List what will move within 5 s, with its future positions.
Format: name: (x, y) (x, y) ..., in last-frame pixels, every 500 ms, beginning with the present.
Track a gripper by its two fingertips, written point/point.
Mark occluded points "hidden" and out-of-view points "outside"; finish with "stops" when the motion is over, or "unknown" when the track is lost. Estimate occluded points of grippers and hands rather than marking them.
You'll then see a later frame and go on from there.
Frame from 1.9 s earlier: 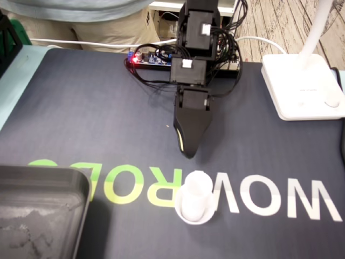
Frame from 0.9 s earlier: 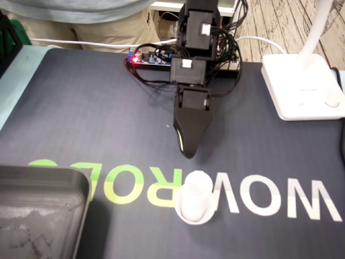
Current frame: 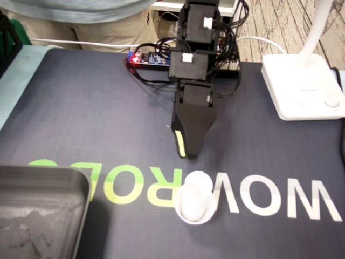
white plastic tube: (197, 196) (197, 196) (197, 196) (197, 196) (197, 196) (197, 196) (197, 196) (199, 195) (201, 192) (204, 185) (207, 179)
shallow white cup: (195, 204) (195, 204) (195, 204) (195, 204) (195, 204) (196, 204) (196, 204) (197, 203) (198, 201) (199, 198) (201, 196)
black robot gripper: (183, 157)/(193, 158) (175, 155)/(208, 157) (169, 159)/(220, 163) (170, 172)/(222, 176) (172, 193)/(225, 196) (176, 211)/(227, 212) (176, 213)/(220, 215) (183, 214)/(217, 216) (189, 213)/(217, 216) (191, 209)/(221, 212) (194, 206)/(224, 208)

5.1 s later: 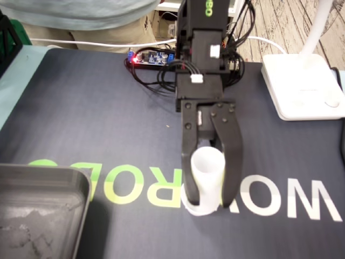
white plastic tube: (208, 178) hidden hidden hidden hidden hidden (123, 128) (177, 139) (225, 174) (223, 191) (214, 187)
black robot gripper: (195, 205)/(225, 207) outside outside outside outside outside (79, 141)/(67, 128) (151, 161)/(167, 157) (213, 209)/(243, 209) (212, 229)/(239, 229) (202, 220)/(228, 221)

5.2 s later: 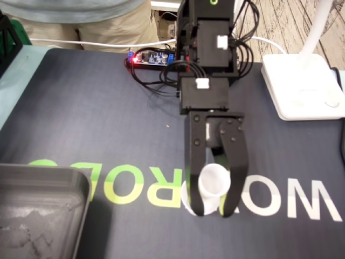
white plastic tube: (211, 186) (201, 195) (197, 206) (198, 213) (199, 217) (197, 212) stops
shallow white cup: (201, 195) (197, 192) (191, 200) (193, 210) (194, 218) stops
black robot gripper: (200, 215)/(225, 216) (189, 224)/(213, 226) (184, 239)/(209, 241) (186, 251)/(213, 252) (188, 256)/(221, 256) (187, 241)/(241, 241) (180, 198)/(230, 194) (177, 169)/(219, 165) (181, 163)/(208, 161) (185, 156)/(197, 158) (186, 155)/(193, 157)

